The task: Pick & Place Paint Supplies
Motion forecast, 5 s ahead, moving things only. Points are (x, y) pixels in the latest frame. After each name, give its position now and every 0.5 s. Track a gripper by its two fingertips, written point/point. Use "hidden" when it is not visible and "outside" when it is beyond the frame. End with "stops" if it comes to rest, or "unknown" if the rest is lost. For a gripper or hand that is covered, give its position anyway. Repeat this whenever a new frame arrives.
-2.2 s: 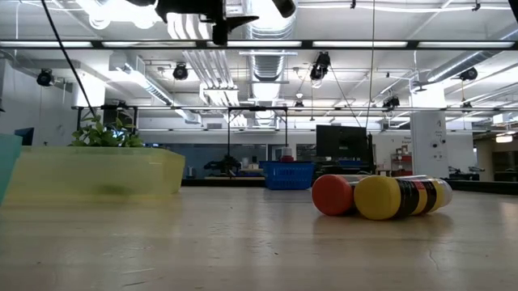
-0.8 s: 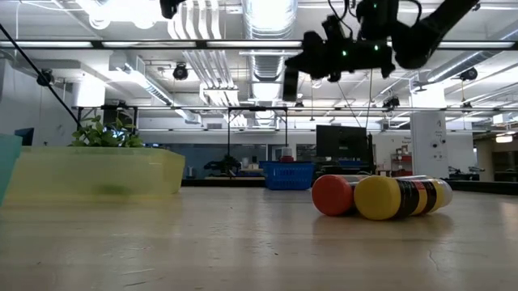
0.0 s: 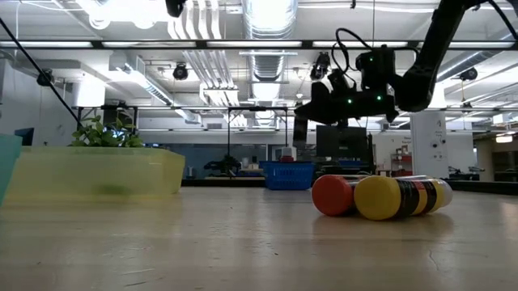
dark paint bottle: (300, 129) (299, 141) (299, 153) (299, 159) (299, 163) (295, 166) stops
robot's right gripper: (294, 110)/(298, 113) (296, 122)/(298, 125) (293, 135)/(295, 137) (293, 140)/(296, 142) (293, 144)/(296, 146) (292, 143)/(297, 147) (291, 141)/(296, 145) (293, 132)/(298, 137) (305, 141)/(305, 141) (357, 77)/(357, 77) (439, 38)/(418, 65)

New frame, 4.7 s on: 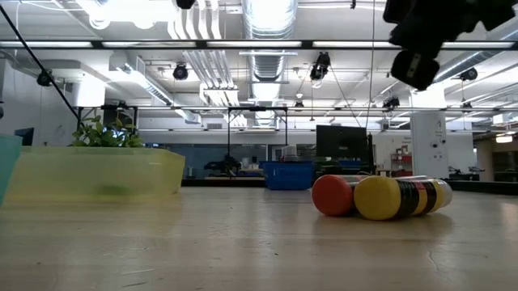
yellow paint bottle: (402, 197) (402, 197) (402, 197) (402, 197) (402, 197) (402, 197) (393, 197) (398, 188) (373, 92) (343, 77) (308, 94)
robot's right gripper: (390, 37)/(390, 40) (448, 74)/(412, 98) (426, 129)/(392, 145) (480, 154)/(440, 161) (477, 172)/(439, 172) (447, 192)/(414, 188) (437, 215)/(405, 208) (444, 200)/(420, 198) (428, 89)/(410, 103) (367, 62)/(363, 67) (318, 89)/(320, 92)

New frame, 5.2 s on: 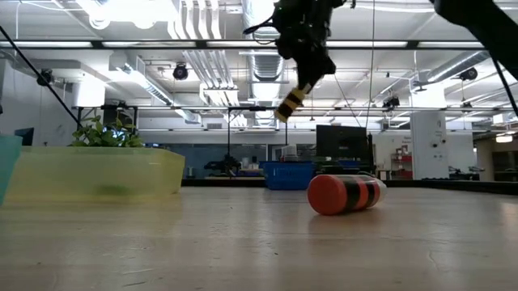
yellow paint bottle: (293, 101) (283, 40) (283, 6) (271, 2) (268, 1) (265, 1) (268, 32) (268, 99) (269, 120) (268, 137) (270, 146)
robot's left gripper: outside (189, 1)/outside outside outside outside outside outside outside outside outside outside
robot's right gripper: (303, 90)/(306, 93) (293, 44)/(297, 51) outside/(301, 7) outside outside outside outside/(274, 7) (263, 83)/(268, 87) (263, 109)/(268, 111) (263, 125)/(267, 126) (266, 131)/(270, 132)

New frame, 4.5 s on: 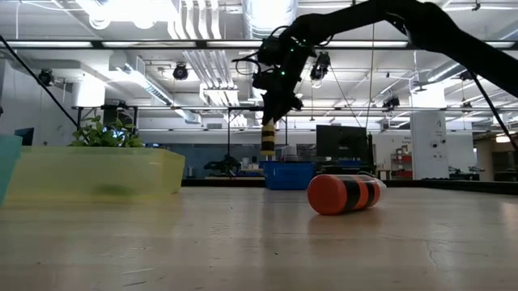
yellow paint bottle: (268, 137) (270, 146) (272, 155) (274, 164) stops
robot's right gripper: (263, 125)/(267, 126) (266, 131)/(270, 132) (268, 141)/(271, 142) (268, 151)/(271, 152) (266, 155)/(270, 156) (263, 142)/(269, 145) (276, 89)/(278, 100) (353, 51)/(339, 69) (363, 93)/(339, 106) (357, 123)/(324, 134) (390, 172)/(354, 178)

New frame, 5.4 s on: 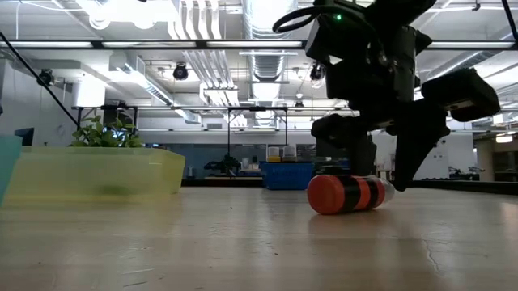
orange paint bottle: (349, 194) (346, 194) (317, 130) (288, 66) (262, 13) (250, 5) (276, 139) (287, 186) (285, 186) (293, 186) (297, 186)
robot's left gripper: outside outside outside outside outside outside outside (235, 41)/(235, 34) (261, 87)/(263, 79) (277, 172)/(281, 172) (286, 169)/(293, 171)
robot's right gripper: (399, 190)/(363, 192) (393, 198)/(359, 197) (382, 198)/(365, 198) (311, 86)/(303, 91) (285, 16)/(282, 23) outside/(273, 2) outside outside outside outside outside

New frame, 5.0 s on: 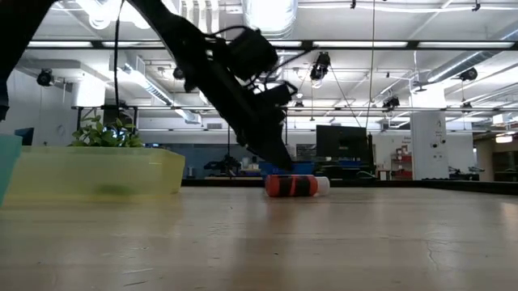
orange paint bottle: (297, 186) (289, 187) (300, 141) (272, 14) (271, 4) (271, 3) (271, 2) (272, 25) (274, 58) (275, 92) (275, 130)
robot's left gripper: (285, 166)/(293, 168) (275, 196)/(281, 198) (279, 171)/(281, 168) (283, 12)/outside (282, 8)/outside (283, 6)/outside (283, 6)/outside (268, 21)/outside (227, 25)/(225, 1) (220, 28)/(220, 6) (209, 29)/(208, 7)
robot's right gripper: outside outside outside outside outside outside outside outside (301, 7)/(302, 16) (276, 73)/(280, 78) (273, 118)/(278, 120)

